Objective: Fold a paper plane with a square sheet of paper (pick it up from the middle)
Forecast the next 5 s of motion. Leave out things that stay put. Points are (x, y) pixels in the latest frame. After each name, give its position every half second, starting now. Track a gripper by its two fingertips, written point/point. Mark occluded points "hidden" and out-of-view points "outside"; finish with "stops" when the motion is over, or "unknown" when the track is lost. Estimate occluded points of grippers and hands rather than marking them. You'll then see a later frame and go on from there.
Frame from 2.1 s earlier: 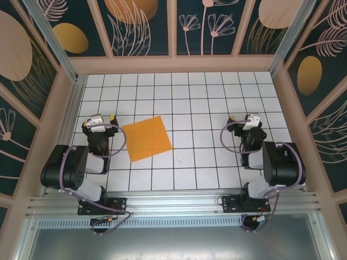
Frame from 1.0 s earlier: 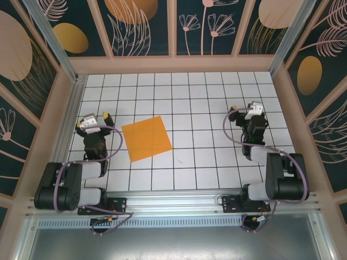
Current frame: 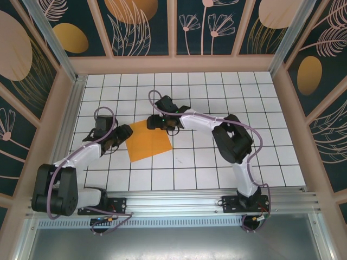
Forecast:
orange square sheet of paper: (147, 138) (149, 138) (157, 136) (157, 134) (154, 132) (154, 133) (156, 136) (155, 136) (154, 134) (154, 135) (156, 136)
robot's left gripper: (124, 136)/(130, 131) (126, 140)/(132, 135) (135, 141)/(139, 137) (140, 137)/(141, 136) (141, 136)/(142, 136) (139, 133)/(140, 132) (138, 123)/(138, 123) (136, 125)/(137, 125) (140, 124)/(140, 124) (145, 125)/(145, 125) (148, 125)/(149, 124)
robot's right gripper: (150, 126)/(163, 126) (153, 130)/(166, 130) (166, 128)/(178, 128) (164, 129)/(177, 129) (155, 131)/(171, 131) (157, 129)/(172, 130) (157, 121)/(171, 123) (156, 127)/(171, 129) (150, 126)/(165, 130) (148, 127)/(162, 131) (157, 130)/(163, 133)

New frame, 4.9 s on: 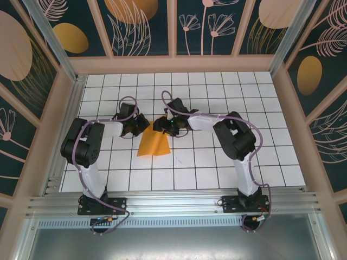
orange square sheet of paper: (155, 136) (160, 135) (161, 131) (159, 127) (161, 128) (165, 131) (170, 133) (177, 135) (182, 138) stops
robot's left gripper: (148, 125)/(148, 125) (140, 124)/(143, 120) (143, 136)/(148, 128) (149, 132)/(150, 124) (150, 126)/(150, 126) (154, 128)/(154, 128) (160, 127)/(160, 127) (166, 127)/(166, 126) (174, 129)/(175, 129) (174, 133)/(175, 133) (173, 136)/(174, 136)
robot's right gripper: (154, 130)/(163, 133) (160, 128)/(164, 131) (160, 121)/(163, 125) (159, 117)/(161, 120) (162, 116)/(163, 120) (165, 126)/(170, 131) (168, 129)/(176, 135) (179, 128)/(192, 133) (183, 130)/(194, 133) (185, 135)/(193, 136) (186, 137)/(193, 137)

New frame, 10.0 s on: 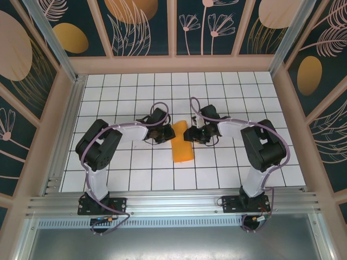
robot's right gripper: (184, 139)/(191, 141) (183, 131)/(186, 131) (183, 138)/(186, 139) (185, 139)/(187, 140) (185, 139)/(188, 140) (185, 139)/(187, 140) (185, 142)/(187, 143) (187, 149)/(190, 150) (188, 159)/(191, 160) (188, 150)/(191, 151) (185, 137)/(188, 138)

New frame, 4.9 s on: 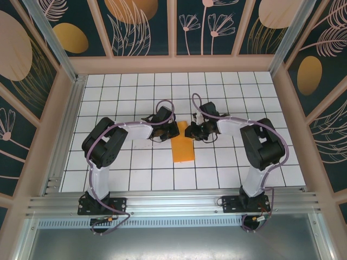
orange square sheet of paper: (182, 141) (180, 141) (179, 141) (178, 141) (178, 141) (178, 141) (178, 141) (177, 141) stops
robot's left gripper: (176, 134)/(176, 134) (176, 133)/(178, 133) (172, 145)/(174, 144) (171, 144)/(172, 143) (171, 143)/(172, 143) (171, 143)/(172, 143) (172, 139)/(173, 139) (175, 126)/(177, 125) (172, 125)/(175, 124) (181, 121)/(182, 120) (185, 124)/(185, 124)
robot's right gripper: (185, 136)/(187, 137) (186, 138)/(188, 139) (183, 141)/(186, 142) (182, 138)/(184, 140) (184, 131)/(186, 132) (189, 121)/(191, 123) (194, 119)/(196, 120) (192, 128)/(195, 129) (181, 122)/(185, 123) (194, 126)/(196, 127) (188, 132)/(189, 133)

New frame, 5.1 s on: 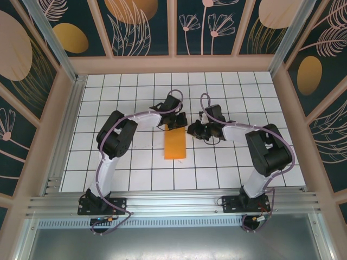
robot's left gripper: (185, 124)/(185, 124) (185, 124)/(185, 124) (183, 126)/(183, 126) (182, 125)/(183, 125) (181, 125)/(182, 125) (160, 118)/(168, 115) (147, 138)/(158, 132) (147, 142)/(158, 136) (153, 148)/(162, 142) (154, 155)/(164, 148) (156, 156)/(164, 149)
robot's right gripper: (187, 132)/(189, 133) (183, 136)/(183, 137) (182, 141)/(182, 141) (183, 152)/(183, 153) (186, 158)/(187, 158) (183, 136)/(191, 139) (174, 153)/(182, 155) (173, 134)/(178, 136) (175, 131)/(179, 133) stops

